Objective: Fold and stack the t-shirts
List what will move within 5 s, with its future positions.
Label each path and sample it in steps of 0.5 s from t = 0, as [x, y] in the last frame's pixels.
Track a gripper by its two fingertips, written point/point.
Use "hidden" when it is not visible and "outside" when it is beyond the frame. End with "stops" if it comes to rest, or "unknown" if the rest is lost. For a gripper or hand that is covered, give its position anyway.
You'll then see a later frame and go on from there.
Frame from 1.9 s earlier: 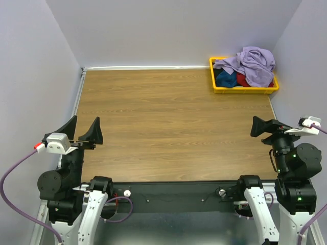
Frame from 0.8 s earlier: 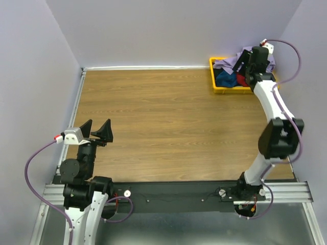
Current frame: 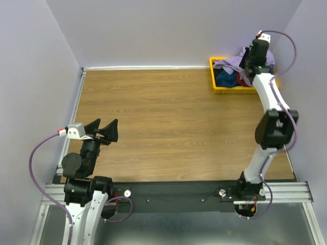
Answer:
lavender t-shirt: [249, 65] [200, 92] [154, 130] [154, 130] [154, 130] [154, 130] [154, 128] [154, 121] [154, 114] [155, 110] [155, 110]
robot's left gripper: [100, 118]/[116, 118] [99, 119]/[115, 119] [91, 119]/[108, 119] [113, 119]/[127, 115] [124, 129]/[137, 126] [127, 133]/[140, 130] [136, 132]/[137, 132] [133, 118]/[133, 118] [125, 94]/[125, 94] [121, 88]/[127, 88] [114, 110]/[122, 108]
robot's right gripper: [244, 62]/[244, 62] [177, 105]/[177, 105] [151, 129]/[160, 126] [177, 132]/[186, 131] [189, 107]/[198, 110] [191, 99]/[198, 104] [190, 98]/[196, 102] [206, 104]/[206, 104] [221, 120]/[221, 120] [218, 107]/[220, 107] [211, 104]/[218, 106]

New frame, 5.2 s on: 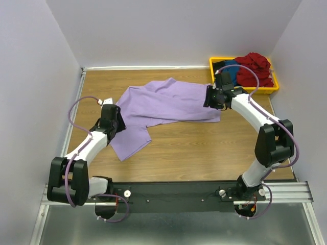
robot's left gripper: [117, 126]/[123, 124] [119, 129]/[123, 127] [119, 129]/[122, 128] [116, 130]/[120, 129] [111, 125]/[116, 124] [107, 119]/[112, 117] [108, 120]/[112, 118] [108, 121]/[112, 119] [108, 121]/[112, 119] [108, 121]/[112, 119] [111, 127]/[114, 126]
robot's right gripper: [204, 106]/[211, 107] [188, 115]/[194, 115] [191, 104]/[196, 105] [193, 94]/[199, 96] [218, 103]/[221, 104] [212, 107]/[214, 108] [216, 117]/[218, 118] [223, 119]/[229, 121] [220, 118]/[225, 120] [222, 119]/[222, 119] [223, 121]/[223, 121]

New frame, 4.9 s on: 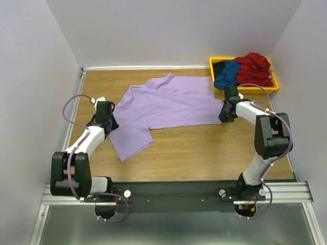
lavender t-shirt: [160, 109] [160, 109] [159, 106] [160, 107] [160, 107] [160, 107] [160, 107] [156, 99] [139, 71] [124, 69] [137, 109]
robot's left gripper: [110, 126]/[114, 124] [112, 122]/[114, 122] [109, 112]/[112, 111] [104, 132]/[112, 128] [106, 134]/[111, 131] [104, 135]/[110, 132] [109, 132]/[109, 132] [104, 118]/[104, 118] [52, 18]/[52, 18] [2, 17]/[2, 17] outside
robot's right gripper: [223, 121]/[223, 121] [222, 122]/[222, 122] [220, 117]/[220, 117] [220, 125]/[220, 125] [220, 126]/[220, 126] [220, 126]/[220, 126] [220, 126]/[220, 126] [220, 119]/[220, 119] [227, 42]/[227, 42] [252, 43]/[252, 43] [244, 49]/[244, 49]

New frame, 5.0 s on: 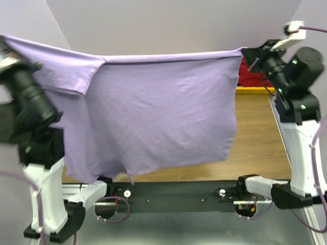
lavender t-shirt: [137, 109] [159, 134] [155, 126] [154, 126] [153, 128] [153, 129] [154, 130] [154, 127] stops
robot's left gripper: outside [101, 73]/[101, 73] [103, 87]/[103, 87] [97, 87]/[97, 87] [96, 92]/[96, 92] [99, 109]/[99, 109] [103, 115]/[103, 115] [98, 85]/[98, 85] [106, 83]/[106, 83] [101, 77]/[101, 77] [100, 77]/[100, 77]
robot's right gripper: [244, 49]/[244, 49] [213, 84]/[213, 84] [210, 92]/[210, 92] [212, 90]/[212, 90] [214, 91]/[214, 91] [216, 103]/[216, 103] [215, 109]/[215, 109] [215, 86]/[215, 86] stops

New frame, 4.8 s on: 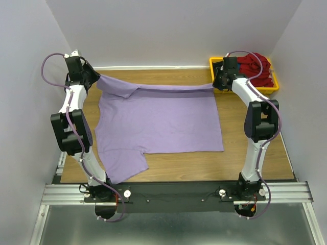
robot's left gripper: [98, 75]/[98, 75] [102, 79]/[102, 79] [101, 74]/[101, 74] [104, 84]/[104, 84] [103, 96]/[103, 96] [105, 105]/[105, 105] [107, 111]/[107, 111] [92, 104]/[100, 96] [97, 94]/[103, 90] [102, 95]/[106, 92] [103, 95]/[106, 93]
robot's right gripper: [214, 85]/[214, 85] [214, 86]/[214, 86] [214, 81]/[214, 81] [214, 86]/[214, 86] [214, 100]/[214, 100] [214, 104]/[214, 104] [212, 103]/[217, 104] [210, 94]/[217, 97] [206, 94]/[212, 96] [204, 95]/[209, 97] [202, 97]/[207, 99]

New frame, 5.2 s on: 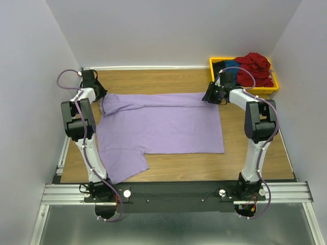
robot's left gripper: [104, 94]/[104, 94] [101, 94]/[101, 94] [98, 96]/[98, 96] [97, 95]/[97, 95] [97, 96]/[97, 96] [94, 98]/[94, 98] [86, 97]/[95, 90] [97, 117]/[109, 108] [103, 112]/[111, 107] [107, 98]/[107, 98] [103, 114]/[109, 109]
robot's right gripper: [203, 100]/[208, 102] [203, 101]/[208, 102] [203, 100]/[208, 102] [204, 88]/[208, 89] [203, 91]/[205, 92] [204, 91]/[206, 91] [201, 89]/[205, 90] [196, 95]/[203, 96] [194, 96]/[200, 98] [194, 97]/[200, 98] [194, 99]/[201, 101]

